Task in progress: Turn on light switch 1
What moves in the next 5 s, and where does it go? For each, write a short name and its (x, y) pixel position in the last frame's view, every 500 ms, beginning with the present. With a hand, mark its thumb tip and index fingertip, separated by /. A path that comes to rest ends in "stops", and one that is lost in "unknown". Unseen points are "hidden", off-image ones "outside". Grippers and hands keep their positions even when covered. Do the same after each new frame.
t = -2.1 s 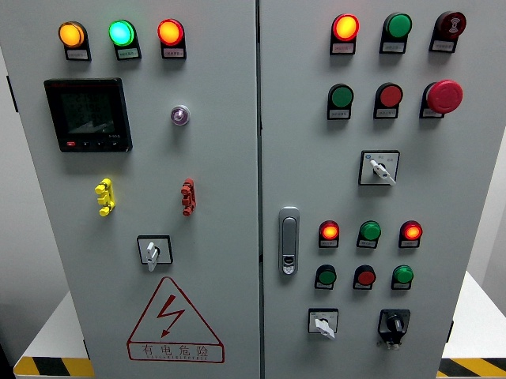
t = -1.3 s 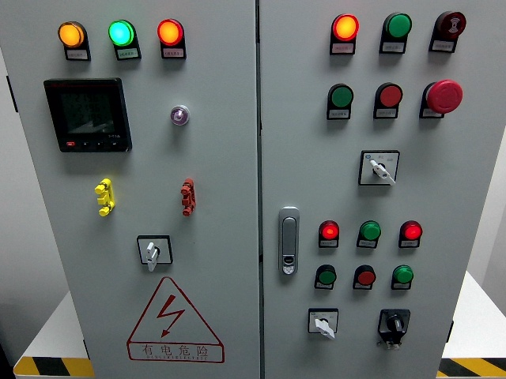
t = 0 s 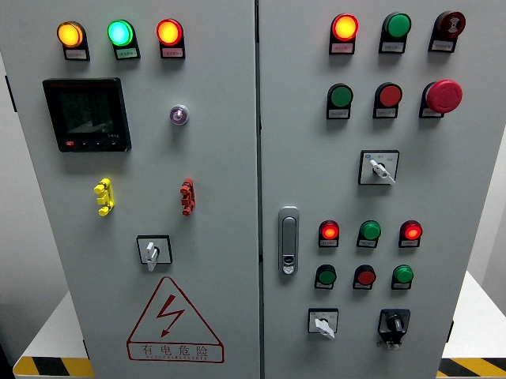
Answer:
grey robot hand: outside outside (105, 377)/(119, 367) (125, 337)/(133, 329) (139, 303)/(138, 299) (146, 285)/(136, 282) (149, 272)/(133, 269) (153, 265)/(135, 263) (154, 262)/(138, 265) (155, 260)/(141, 267) (158, 257)/(144, 268)

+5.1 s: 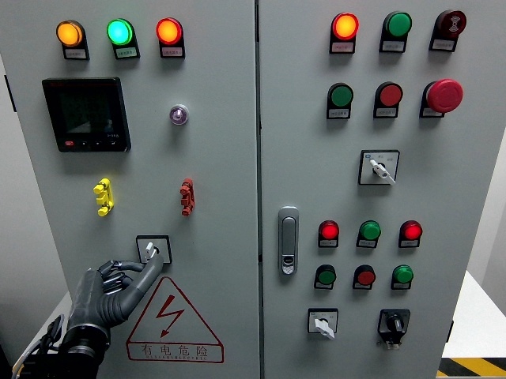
grey robot hand: (158, 257)/(144, 268) (158, 251)/(145, 264) (161, 248)/(146, 261) (161, 247)/(146, 261) (159, 246)/(145, 261) (155, 247)/(145, 260) stops

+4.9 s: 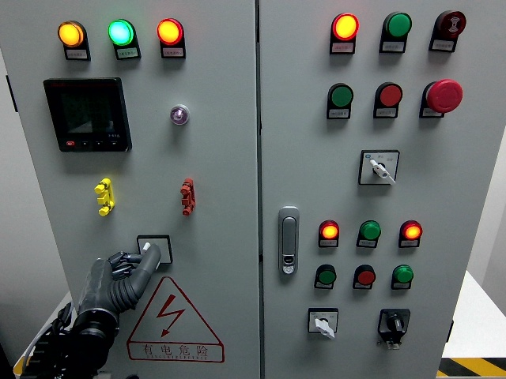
grey robot hand: (155, 247)/(146, 259) (154, 247)/(146, 259) (151, 247)/(147, 259) (152, 247)/(147, 259) (155, 248)/(145, 260) (155, 253)/(142, 268) (152, 269)/(140, 284) (153, 291)/(139, 305) outside outside outside

